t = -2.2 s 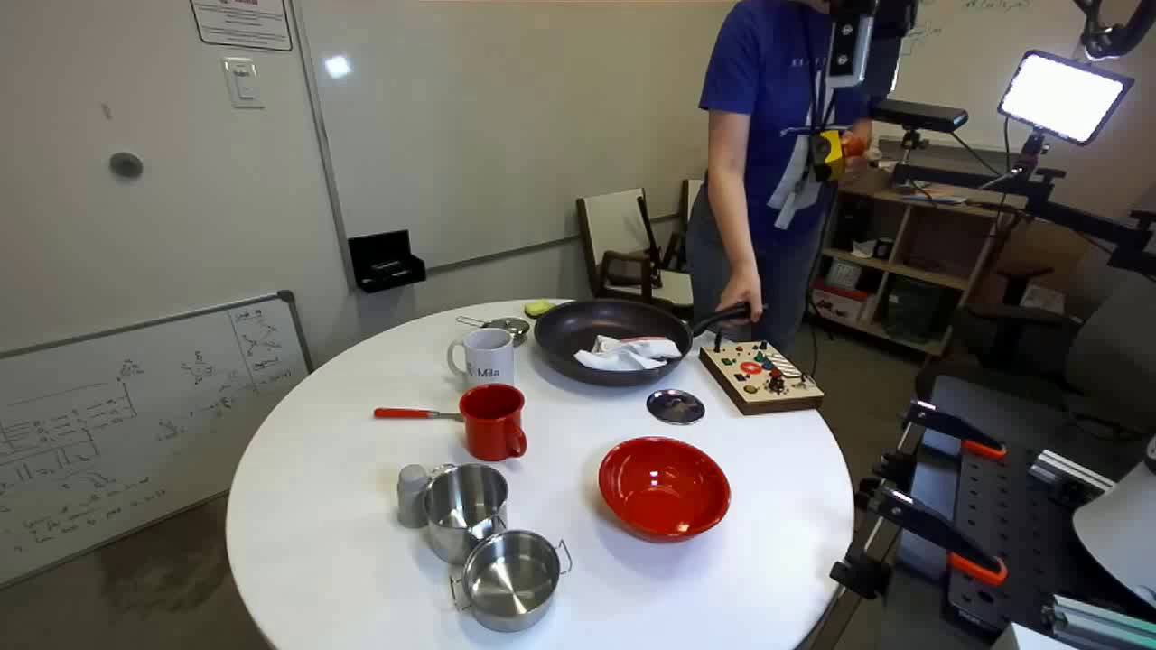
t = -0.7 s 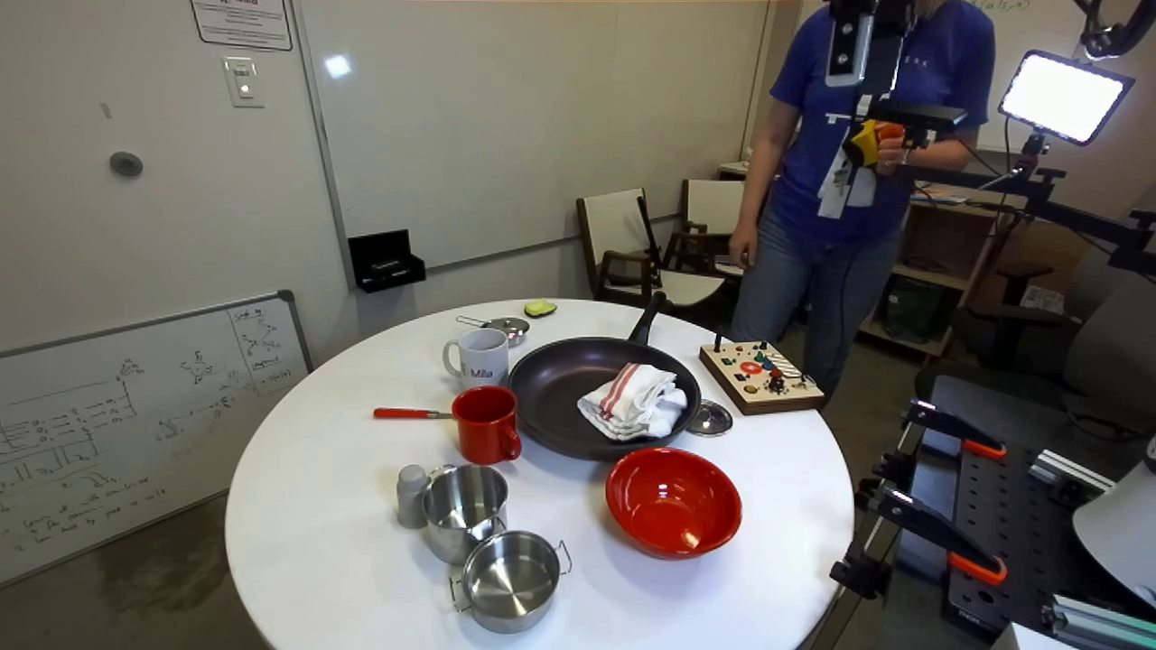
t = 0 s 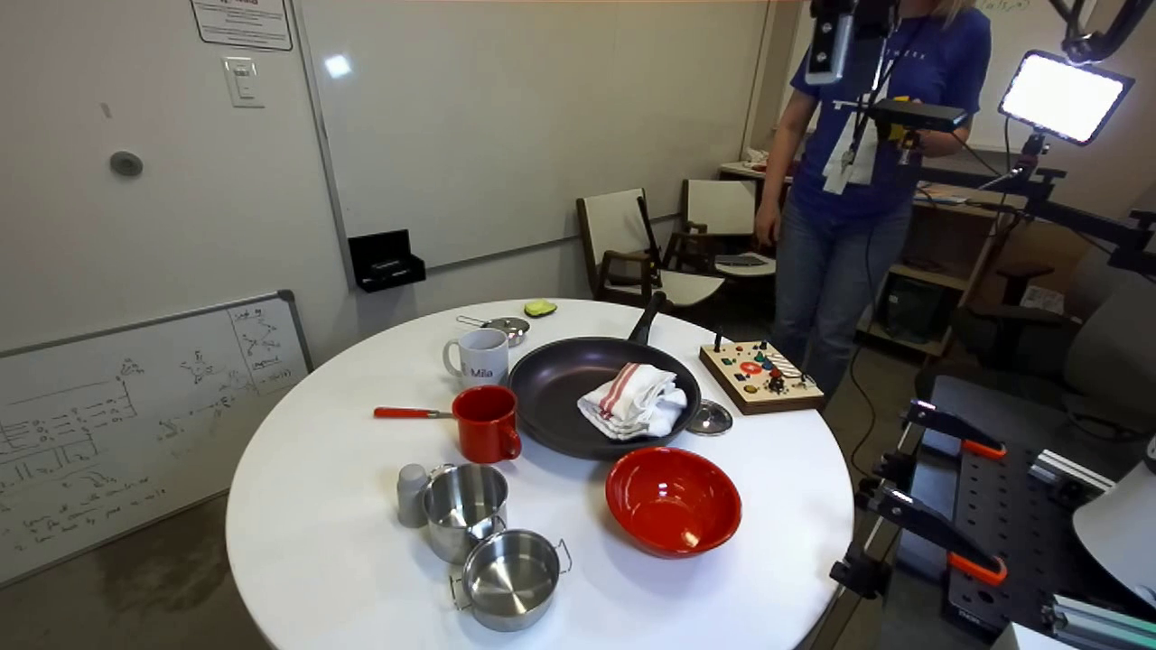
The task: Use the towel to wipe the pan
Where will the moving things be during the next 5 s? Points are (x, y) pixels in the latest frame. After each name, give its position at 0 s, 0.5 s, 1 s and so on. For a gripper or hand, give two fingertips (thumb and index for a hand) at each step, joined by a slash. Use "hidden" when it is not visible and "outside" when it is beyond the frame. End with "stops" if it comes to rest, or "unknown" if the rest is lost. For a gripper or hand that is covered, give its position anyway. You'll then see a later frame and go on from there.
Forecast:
yellow handheld switch: (909, 125) (931, 111) (952, 112) (937, 106) stops
hand on the left: (773, 240)/(766, 249) (792, 238)/(785, 248) (807, 244)/(800, 253) stops
hand on the right: (923, 119)/(905, 137) (943, 102)/(920, 127) (963, 99)/(939, 125) (950, 96)/(925, 121) stops
gripper: (852, 92)/(816, 85) (722, 131)/(671, 122) (676, 205)/(624, 206) (701, 171)/(650, 171) (686, 243)/(642, 254) (689, 324)/(657, 340) (667, 344)/(638, 361) (663, 342)/(634, 359) (655, 348)/(627, 369) (642, 364)/(618, 388) (649, 385)/(634, 404)

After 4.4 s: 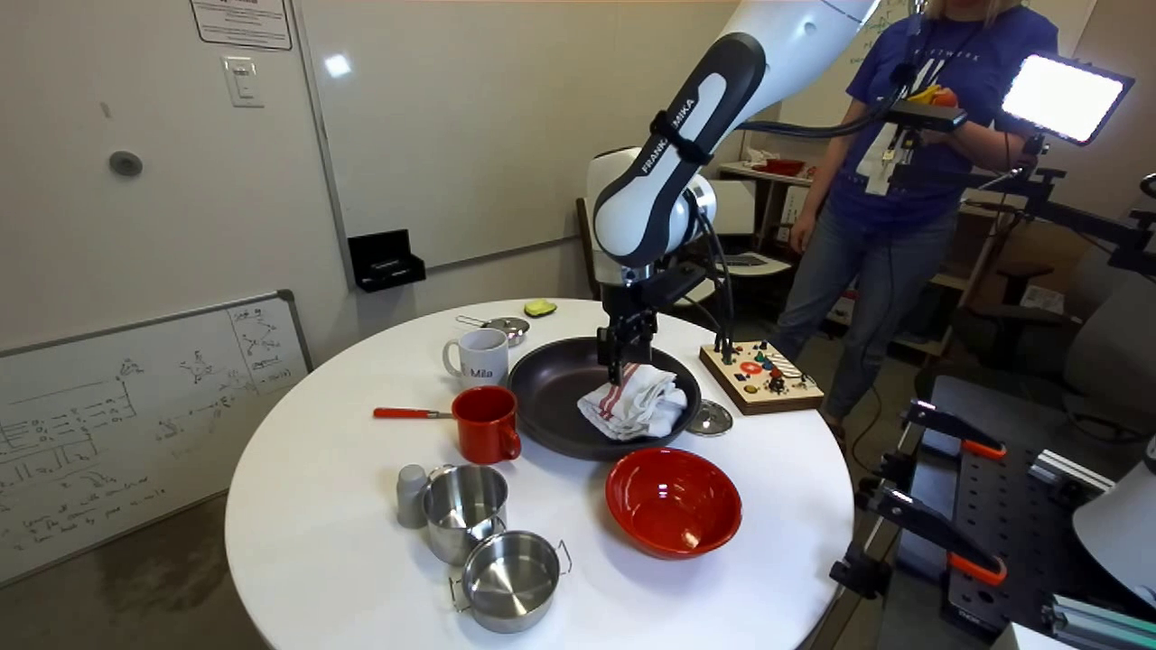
white towel with red stripes: (632, 401) (629, 401) (626, 401) (620, 401) (605, 401) (597, 409) (619, 402) (640, 394) (648, 401) (644, 406) (631, 411)
gripper: (644, 360)/(619, 383) (649, 382)/(632, 403) (639, 389)/(633, 398) (615, 383)/(615, 384) (591, 382)/(591, 382) (560, 405)/(561, 405) (600, 388)/(601, 388) (643, 366)/(644, 367) (666, 375)/(668, 376) (657, 387)/(659, 387) (634, 399)/(636, 399)

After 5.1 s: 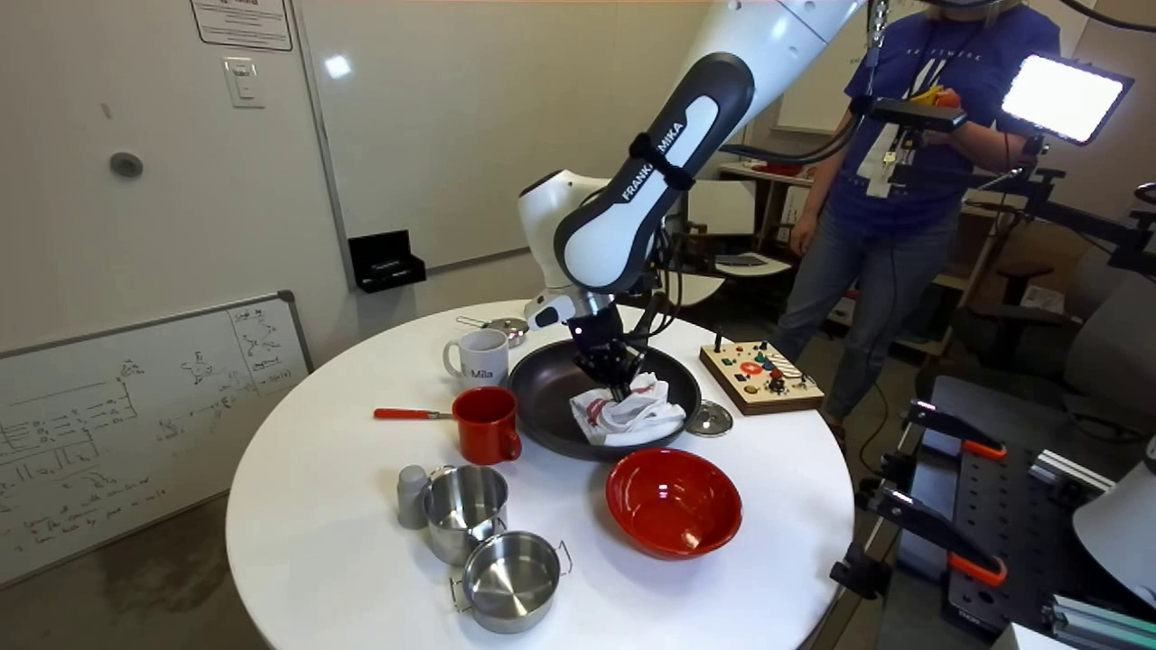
white towel with red stripes: (627, 412) (617, 412) (603, 410) (589, 397) (580, 387) (590, 384) (604, 390) stops
gripper: (625, 401)/(627, 401) (605, 407)/(607, 407) (568, 406)/(569, 407) (547, 385)/(548, 386) (569, 359)/(570, 361) (603, 353)/(604, 354) (638, 367)/(639, 368) (645, 368)/(646, 369) (625, 352)/(625, 354) (611, 340)/(604, 362) (626, 318)/(607, 346)

